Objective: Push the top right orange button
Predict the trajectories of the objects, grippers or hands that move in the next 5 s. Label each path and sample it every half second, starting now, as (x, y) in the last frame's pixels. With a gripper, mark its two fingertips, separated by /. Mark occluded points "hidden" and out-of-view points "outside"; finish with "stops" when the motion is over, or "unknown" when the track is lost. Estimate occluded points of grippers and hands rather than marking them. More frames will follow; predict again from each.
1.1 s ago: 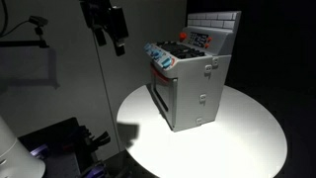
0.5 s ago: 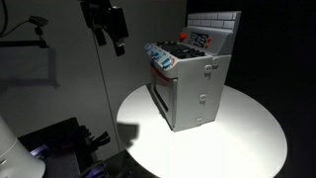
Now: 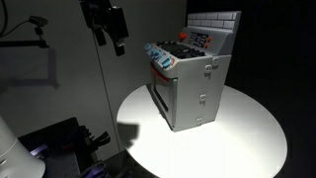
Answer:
black robot gripper: (103, 45)/(120, 55) (103, 45)/(121, 55) (105, 42)/(123, 50) (113, 35)/(130, 42) (132, 32)/(148, 38) (150, 29)/(164, 34) (158, 29)/(172, 34) (166, 29)/(180, 34) (174, 30)/(189, 34) (185, 31)/(199, 36) (194, 34)/(206, 39)

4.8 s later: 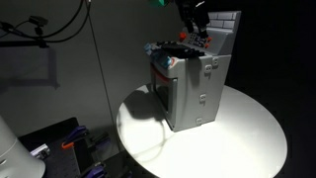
black robot gripper: (191, 33)/(204, 38) (198, 35)/(210, 41) (199, 37)/(209, 42) (201, 39)/(211, 44) (203, 41)/(213, 45) (207, 40)/(217, 44) (208, 40)/(218, 44) (206, 39)/(216, 43) (195, 33)/(206, 36) (181, 23)/(193, 25) (166, 13)/(180, 13)

